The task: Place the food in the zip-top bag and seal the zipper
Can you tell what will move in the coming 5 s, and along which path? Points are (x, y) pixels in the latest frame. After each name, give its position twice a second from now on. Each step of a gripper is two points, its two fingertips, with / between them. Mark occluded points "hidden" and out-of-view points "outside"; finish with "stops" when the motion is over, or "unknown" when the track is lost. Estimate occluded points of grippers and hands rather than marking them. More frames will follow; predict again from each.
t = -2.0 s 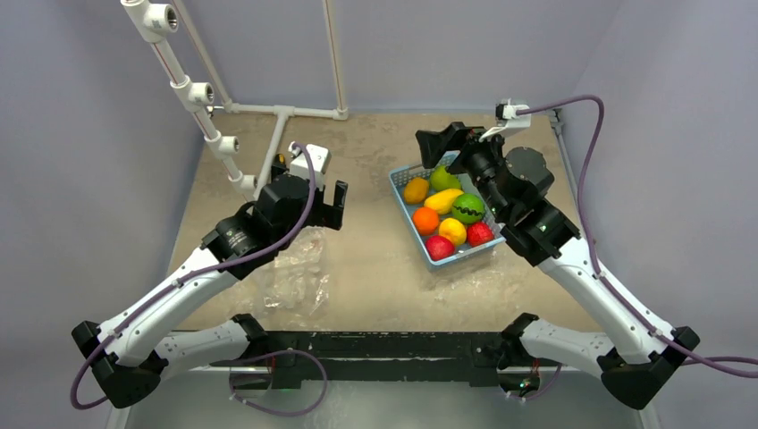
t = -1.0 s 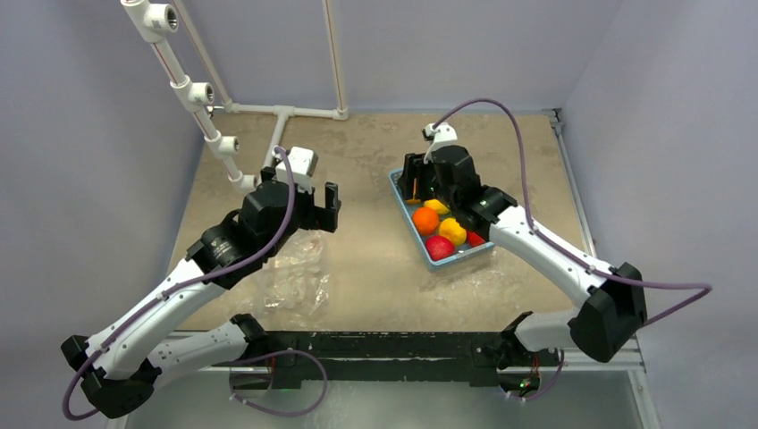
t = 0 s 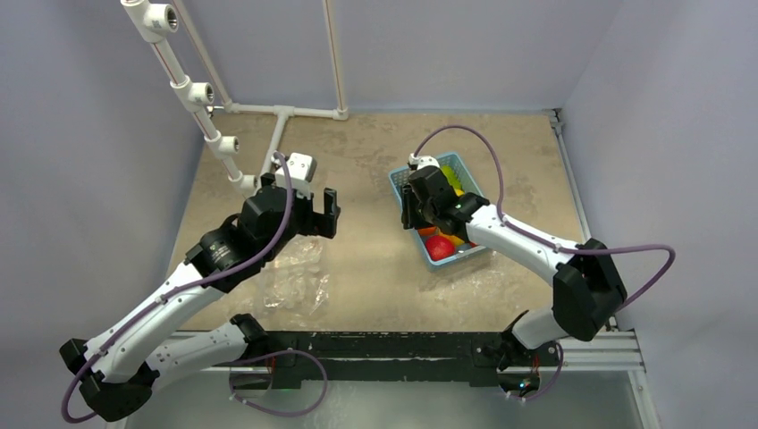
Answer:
clear zip-top bag: (291, 275) (291, 275) (291, 275) (291, 275) (291, 275) (291, 275) (291, 275) (291, 275) (292, 275) (295, 273) (288, 252)
green pear: (445, 179) (447, 180) (459, 187) stops
larger red apple: (439, 248) (438, 248) (424, 249) stops
smaller red apple: (480, 235) hidden (470, 250) (470, 250) (470, 250) (470, 250) hidden (470, 250) (470, 250) hidden (470, 250)
robot's left gripper: (300, 198)/(338, 208) (301, 198)/(339, 209) (298, 204)/(336, 215) (296, 206)/(333, 217) (281, 211)/(320, 217) (277, 214)/(316, 217) (281, 215)/(320, 218) (287, 211)/(326, 214) (288, 211)/(326, 215) (286, 211)/(324, 215) (281, 208)/(319, 207)
robot's right gripper: (403, 219)/(414, 217) (408, 230)/(413, 230) (406, 224)/(407, 224) (385, 204)/(402, 205) (350, 192)/(371, 188) (309, 198)/(329, 184) (292, 218)/(303, 201) (289, 237)/(295, 222) (291, 241)/(292, 233) (299, 239)/(299, 239) (303, 213)/(303, 213)

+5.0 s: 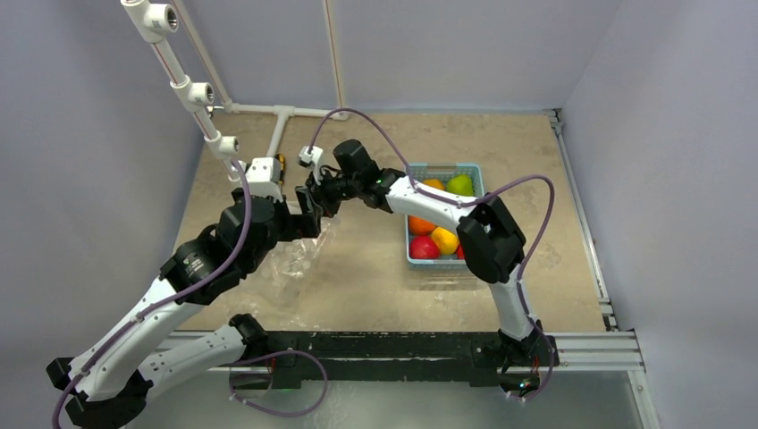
clear zip-top bag: (288, 254) (297, 223) (319, 211) (331, 213) (327, 214) (320, 212) (315, 210) (309, 206) stops
robot's left gripper: (281, 209)/(319, 208) (281, 201)/(320, 196) (281, 192)/(316, 183) (305, 191)/(337, 182) (318, 185)/(348, 178) (313, 190)/(340, 187) (323, 190)/(323, 190) (312, 190)/(312, 190) (307, 189)/(307, 189) (302, 188)/(302, 188) (298, 190)/(298, 190)
robot's right gripper: (303, 214)/(303, 214) (316, 198)/(316, 198) (338, 199)/(338, 199) (351, 207)/(351, 207) (343, 214)/(343, 214) (337, 207)/(337, 207) (327, 210)/(327, 210) (319, 216)/(332, 203) (316, 185)/(336, 175) (333, 193)/(348, 188) (350, 186)/(356, 184)

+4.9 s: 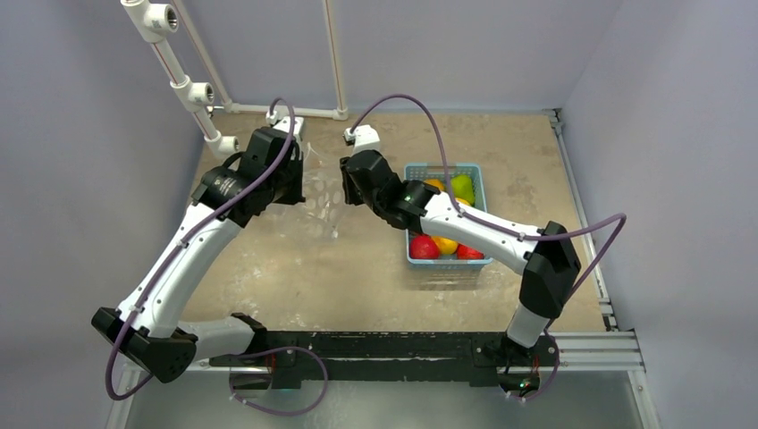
clear zip-top bag: (308, 199) (310, 212) (309, 220) (307, 224) (305, 225) (305, 228) (306, 231) stops
robot's left gripper: (299, 189)/(299, 189) (299, 194)/(299, 194) (301, 208)/(301, 208) (305, 208)/(305, 208) (307, 207)/(307, 207) (311, 209)/(311, 209) (315, 213)/(315, 213) stops
robot's right gripper: (345, 183)/(352, 181) (355, 203)/(361, 201) (341, 201)/(355, 197) (345, 179)/(371, 173) (391, 189)/(420, 189) (418, 201)/(452, 213) (445, 201)/(475, 220) (460, 206)/(487, 226) (456, 206)/(482, 225) (457, 210)/(478, 225) (456, 198)/(478, 214)

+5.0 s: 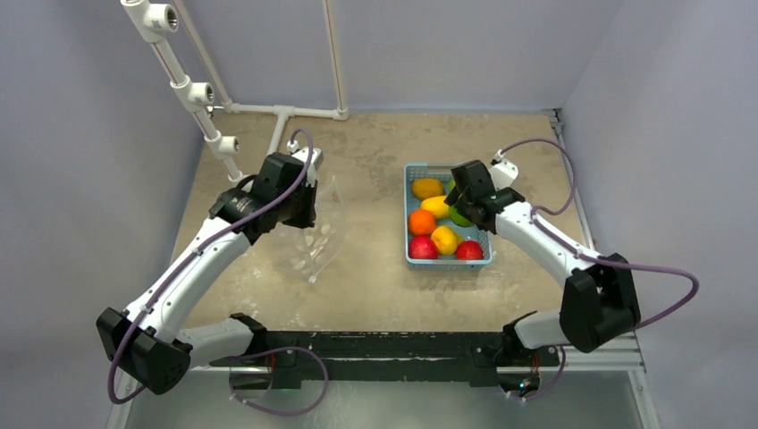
small green striped watermelon: (464, 213) (447, 185) (387, 183) (355, 204) (338, 216) (319, 227) (295, 240) stops
robot's right gripper: (456, 200)/(478, 215) (438, 174)/(462, 186) (381, 178)/(405, 179) (339, 206)/(360, 197) (329, 220)/(352, 211) (327, 215)/(357, 207) (340, 197)/(373, 192) (374, 196)/(407, 199) (415, 200)/(445, 207) (415, 208)/(442, 213) (412, 216)/(438, 220)

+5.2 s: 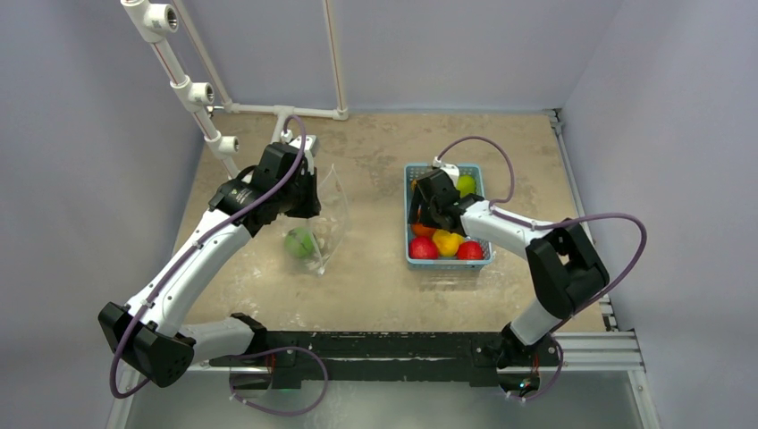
orange: (424, 223) (428, 213) (405, 184) (351, 189) (333, 205) (332, 217) (326, 242) stops
robot's right gripper: (414, 217)/(436, 221) (418, 207)/(441, 211) (396, 176)/(421, 178) (339, 187)/(362, 180) (319, 205)/(342, 196) (322, 214)/(346, 206) (319, 211)/(352, 201) (347, 192)/(381, 188) (404, 172)/(437, 178) (417, 173)/(448, 179) (418, 181)/(449, 186)

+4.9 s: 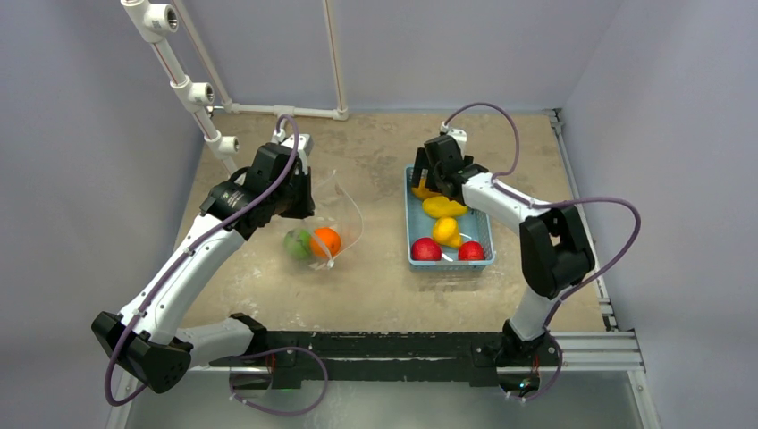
golden-brown potato: (428, 188) (427, 188) (427, 188) (427, 181) (424, 162) (400, 167) (363, 199) (332, 227) (341, 237) stops
robot's right gripper: (419, 179)/(450, 184) (413, 180)/(443, 184) (413, 181)/(440, 185) (417, 180)/(438, 182) (420, 151)/(444, 155) (377, 161)/(401, 156) (329, 209)/(349, 191) (318, 226)/(341, 206) (320, 219)/(349, 197) (352, 196)/(386, 185) (399, 198)/(433, 201)

